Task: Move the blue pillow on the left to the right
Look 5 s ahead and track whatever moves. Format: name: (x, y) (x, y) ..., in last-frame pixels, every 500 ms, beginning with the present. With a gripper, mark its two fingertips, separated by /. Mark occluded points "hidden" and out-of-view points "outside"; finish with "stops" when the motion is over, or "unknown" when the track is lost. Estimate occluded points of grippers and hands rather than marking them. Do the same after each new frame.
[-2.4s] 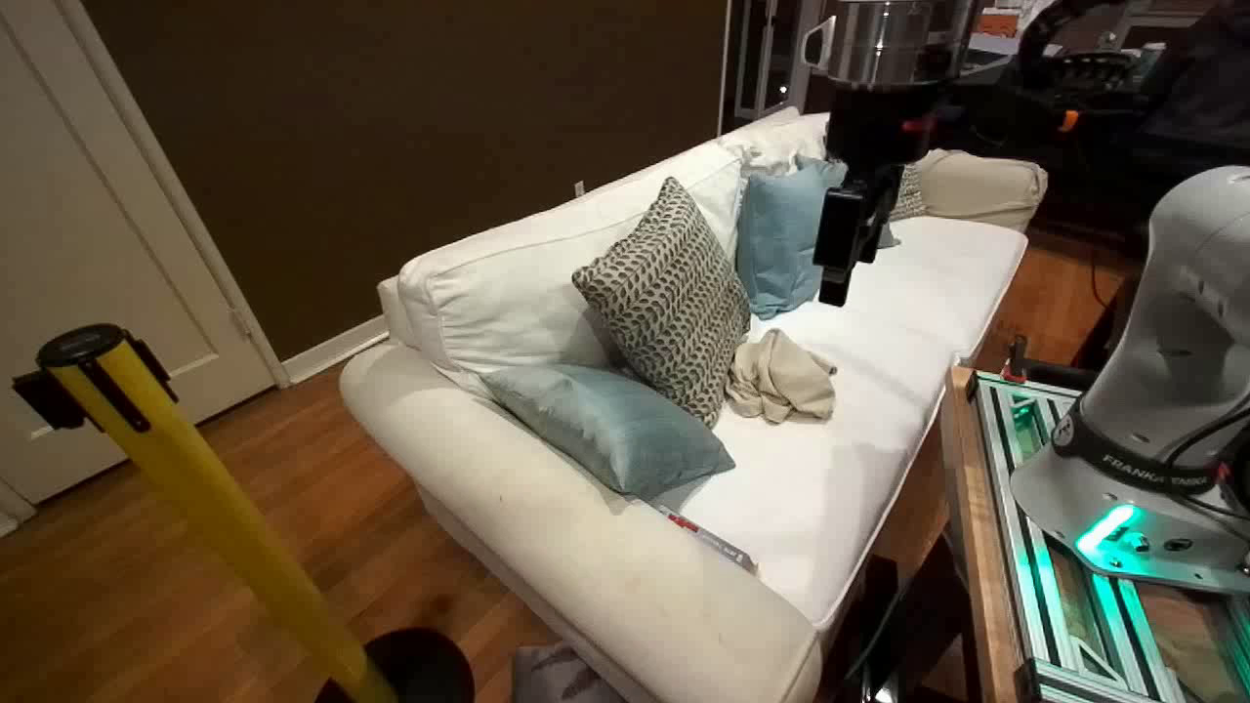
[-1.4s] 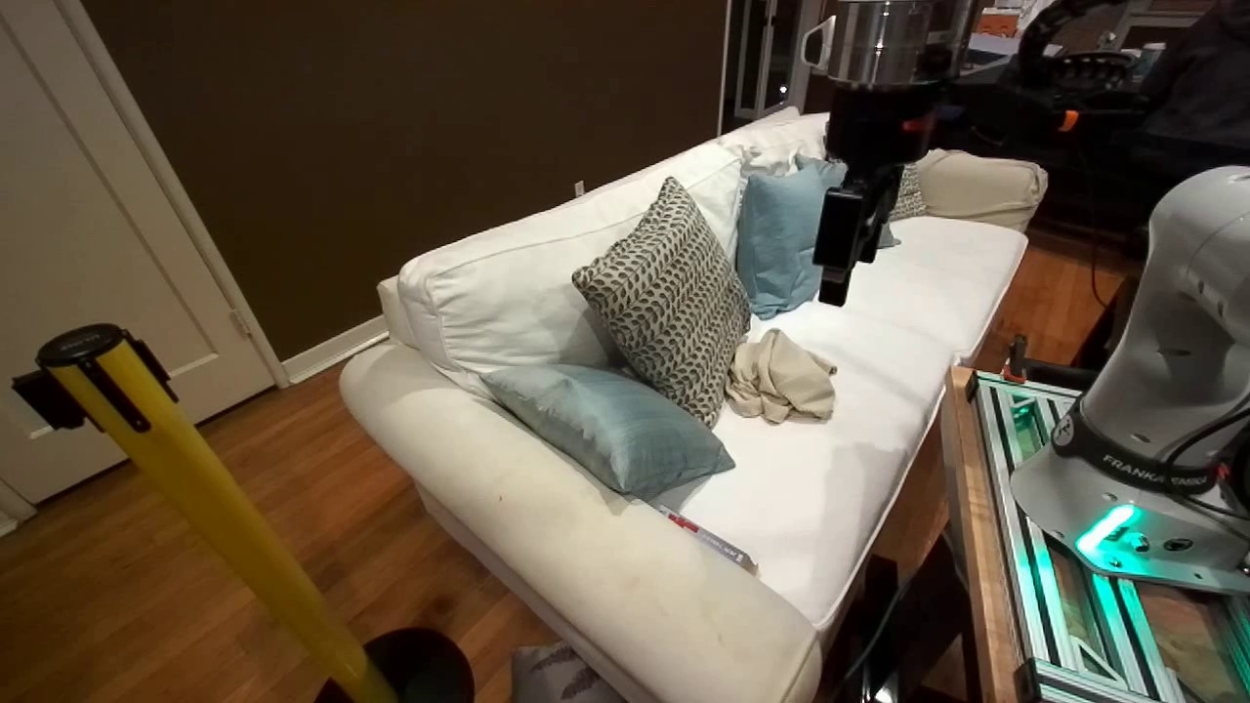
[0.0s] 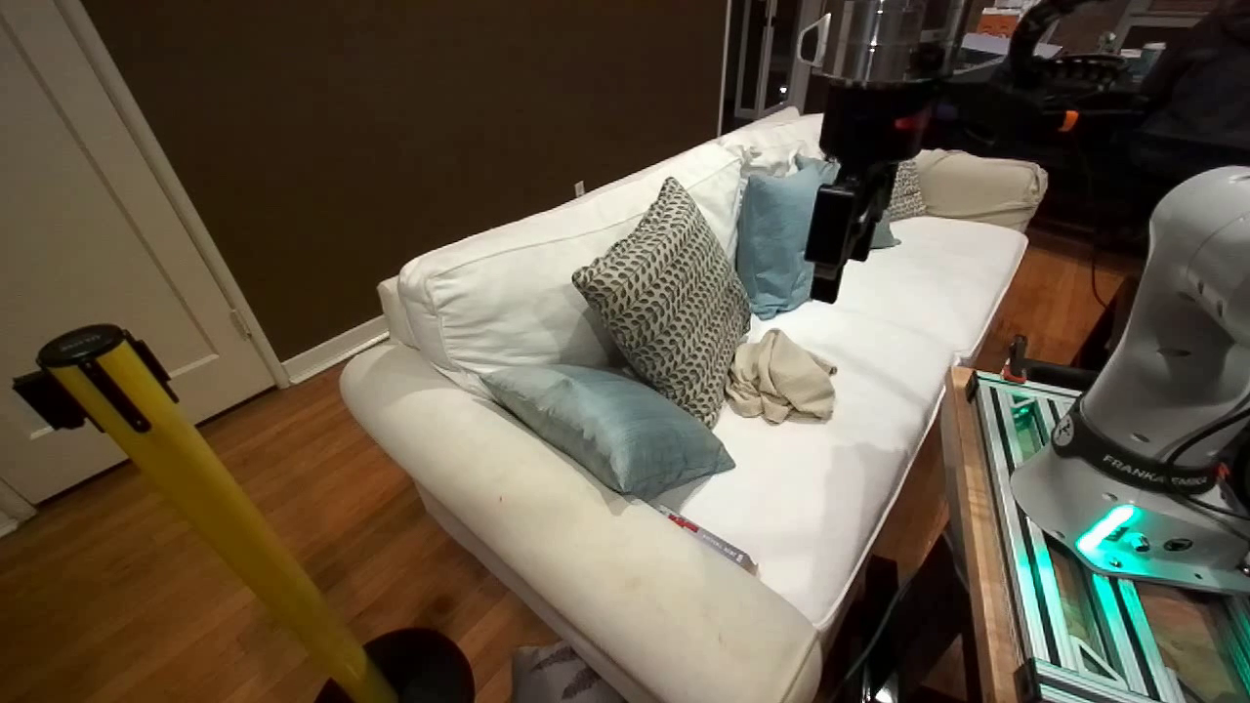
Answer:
gripper: (852, 259)/(823, 297) (787, 266)/(747, 296) (730, 284)/(682, 306) (690, 323)/(641, 342) (658, 361)/(614, 382) (649, 387)/(605, 412) (649, 385)/(604, 409) (639, 404)/(594, 430) (628, 423)/(583, 449) (640, 423)/(598, 453) (630, 434)/(607, 452)

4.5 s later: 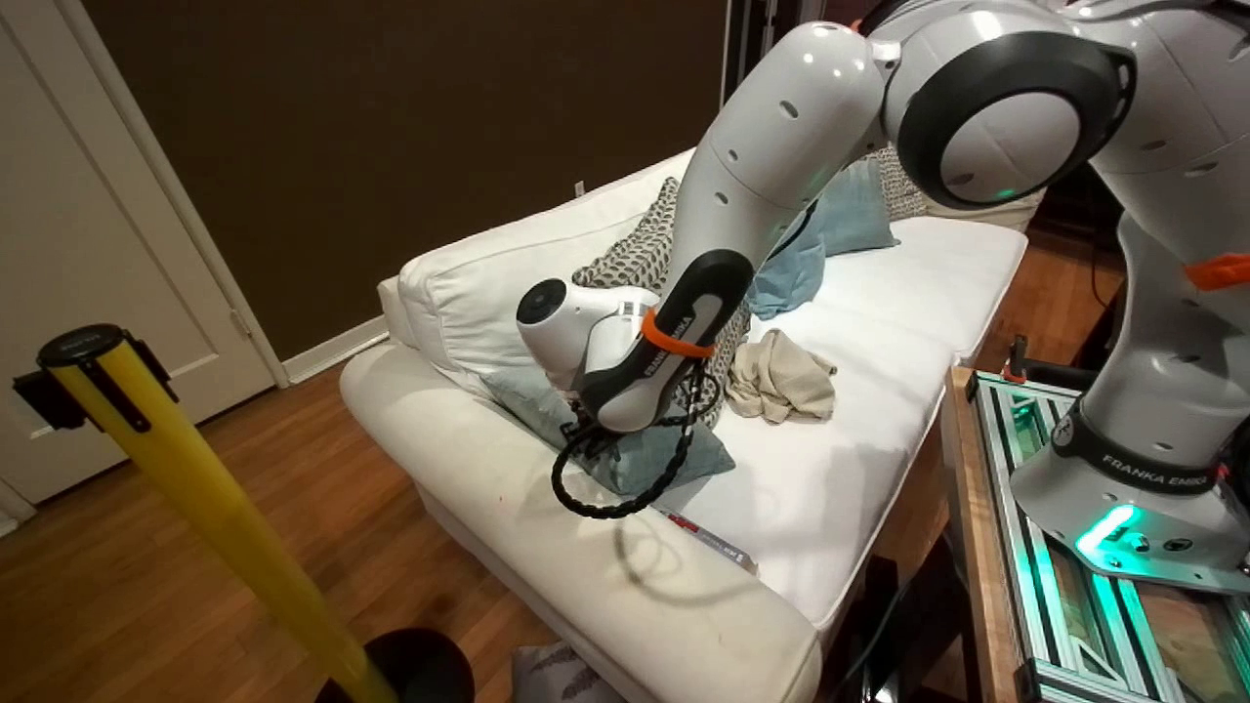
blue-green pillow: (609, 430) (609, 430) (613, 428) (617, 420) (624, 396) (656, 365) (716, 355) (730, 325) (741, 296) (760, 279) (771, 275)
gripper: (640, 423)/(598, 453) (629, 434)/(607, 451) (626, 433)/(615, 441) (632, 395)/(623, 400) (641, 349)/(629, 354) (673, 291)/(660, 292) (733, 290)/(719, 289) (747, 259)/(736, 255) (748, 226)/(739, 221) (764, 218)/(756, 214) (766, 213)/(759, 210)

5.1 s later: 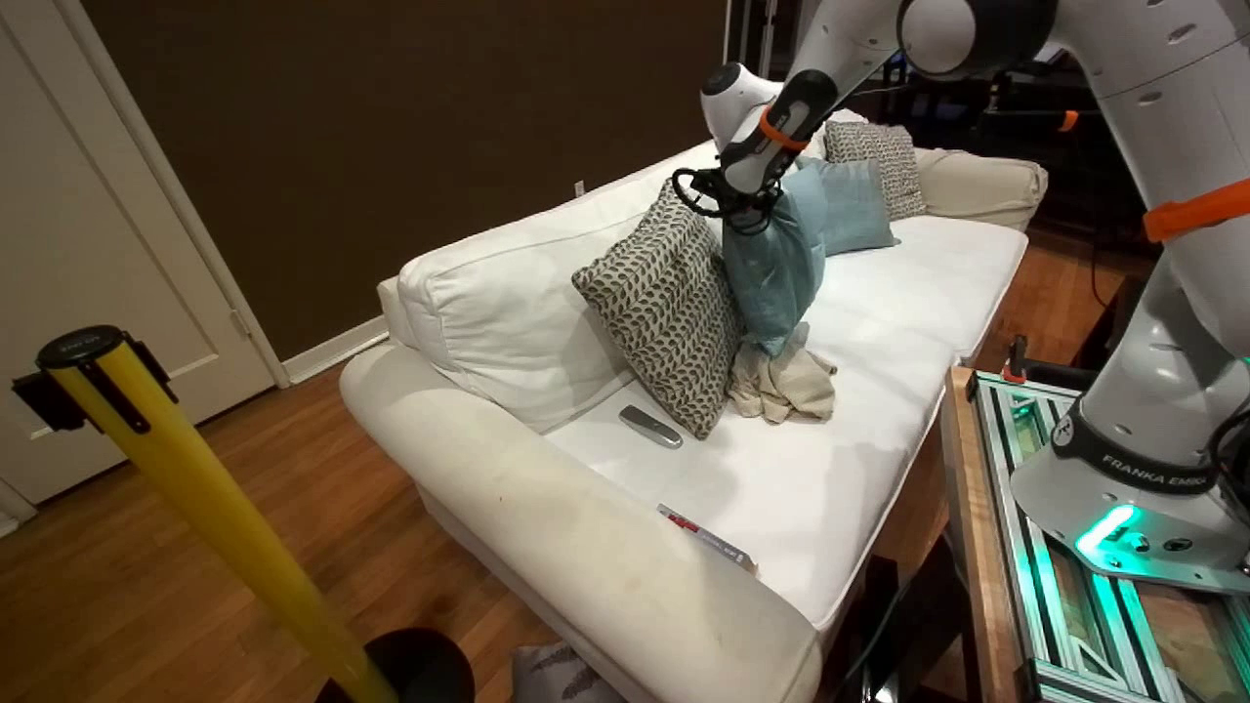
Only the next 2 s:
gripper: (766, 212)/(759, 209) (770, 213)/(761, 210) (714, 208)/(684, 197) (690, 229)/(648, 226) (683, 254)/(636, 262)

